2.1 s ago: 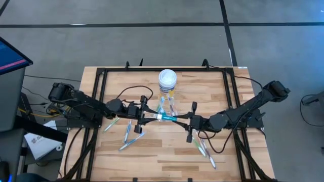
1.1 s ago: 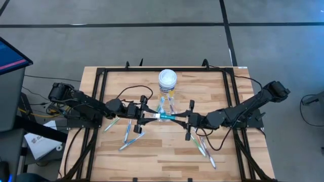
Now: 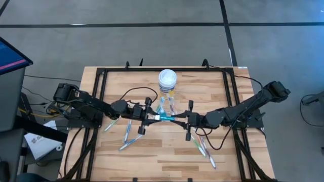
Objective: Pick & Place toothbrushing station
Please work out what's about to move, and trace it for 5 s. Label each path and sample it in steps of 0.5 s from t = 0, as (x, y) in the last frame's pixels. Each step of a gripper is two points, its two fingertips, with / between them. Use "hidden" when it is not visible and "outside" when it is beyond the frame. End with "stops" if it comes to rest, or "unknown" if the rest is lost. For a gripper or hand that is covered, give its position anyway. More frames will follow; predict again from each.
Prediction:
teal toothpaste tube: (165, 118) (165, 118) (165, 118) (164, 117) (163, 116) (164, 115) (162, 110) (162, 109) (163, 110) (164, 112) (165, 114)
robot's left gripper: (162, 117)/(162, 121) (162, 115)/(161, 122) (162, 116)/(162, 120) (163, 116)/(162, 119) (160, 115)/(159, 119) (160, 114)/(160, 118) (159, 107)/(160, 110) (158, 107)/(158, 110) (161, 108)/(161, 111) (162, 110)/(162, 113) (162, 110)/(162, 113)
robot's right gripper: (170, 119)/(171, 116) (171, 119)/(171, 117) (171, 119)/(171, 117) (171, 119)/(172, 115) (172, 119)/(172, 114) (177, 119)/(178, 112) stops

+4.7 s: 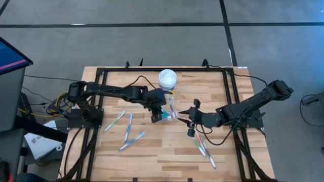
orange and white toothbrush: (200, 142) (200, 142) (200, 142) (200, 142) (200, 142) (200, 142) (200, 142) (200, 142) (200, 139) (197, 136) (192, 134)
purple and white toothbrush: (208, 153) (208, 153) (208, 153) (208, 153) (208, 153) (208, 153) (208, 153) (208, 153) (219, 150) (225, 144) (229, 139)
robot's left gripper: (162, 110)/(162, 113) (162, 111)/(162, 113) (163, 109)/(164, 113) (164, 109)/(165, 113) (161, 111)/(161, 116) (151, 114)/(152, 118) (148, 116)/(147, 120) stops
robot's right gripper: (178, 118)/(179, 113) (178, 118)/(179, 113) (178, 118)/(179, 113) (178, 118)/(179, 113) (181, 119)/(183, 115) (188, 126)/(190, 122) (193, 131)/(196, 128) (195, 133)/(198, 130) (196, 132)/(197, 131) (196, 132)/(196, 132) (183, 125)/(183, 125)

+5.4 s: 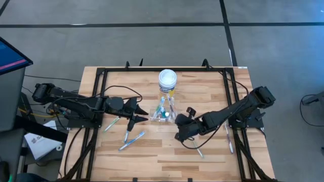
orange and white toothbrush: (184, 131) (172, 125) (159, 118) (154, 114) (153, 112) (152, 112) (153, 113) (153, 111) (153, 109) (151, 107) (154, 108)
robot's left gripper: (148, 114)/(148, 119) (149, 113)/(149, 118) (150, 113)/(150, 118) (151, 110)/(150, 116) (156, 111)/(156, 116) (157, 111)/(156, 115) (157, 113)/(157, 113) (157, 110)/(157, 111) (156, 106)/(156, 106) (153, 104)/(153, 105) (156, 107)/(156, 108)
robot's right gripper: (176, 122)/(176, 122) (166, 120)/(166, 120) (157, 115)/(157, 115) (153, 111)/(153, 111) (151, 109)/(151, 109) (151, 110)/(151, 110) (152, 111)/(153, 109) (158, 107)/(159, 104) (164, 107)/(165, 104) (165, 109)/(166, 106) (166, 110)/(167, 107)

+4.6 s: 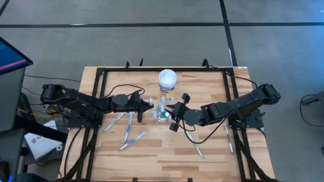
robot's left gripper: (153, 106)/(154, 106) (156, 108)/(156, 109) (156, 109)/(157, 110) (156, 109)/(157, 112) (154, 105)/(155, 111) (147, 113)/(148, 117) (137, 119)/(139, 123) (130, 123)/(133, 126) (128, 122)/(131, 125) (128, 119)/(131, 122) (129, 120)/(132, 123)

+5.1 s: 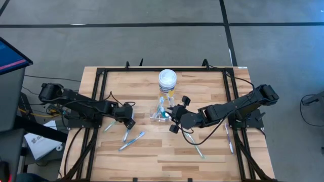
blue and white toothbrush: (129, 127) (132, 125) (136, 123) (142, 119) (146, 117) (153, 115) (153, 116) (154, 117) (154, 117) (155, 118) (160, 115)
robot's left gripper: (129, 120)/(131, 122) (132, 119)/(132, 119) (138, 118)/(138, 118) (143, 116)/(143, 116) (146, 113)/(146, 113) (154, 112)/(154, 112) (155, 113)/(155, 113) (154, 116)/(154, 116) stops
robot's right gripper: (166, 111)/(167, 109) (166, 111)/(167, 109) (166, 112)/(167, 110) (164, 112)/(165, 109) (160, 116)/(160, 113) (157, 119)/(158, 116) (156, 122)/(156, 119) (157, 122)/(157, 119) (156, 119)/(156, 116) stops

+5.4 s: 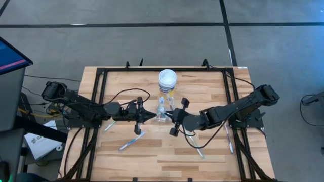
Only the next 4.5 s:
blue and white toothbrush: (163, 113) (172, 110) (178, 107) (176, 108) (175, 109) stops
robot's left gripper: (157, 115)/(157, 115) (157, 115)/(157, 117) (152, 113)/(152, 116) (150, 112)/(150, 115) stops
robot's right gripper: (165, 112)/(165, 112) (172, 108)/(172, 108) (178, 105)/(179, 105) (176, 107)/(176, 107) (175, 108)/(175, 108) (174, 110)/(175, 109) (175, 110)/(176, 108) (183, 112)/(185, 110) (199, 121)/(201, 120) (215, 125)/(217, 124)

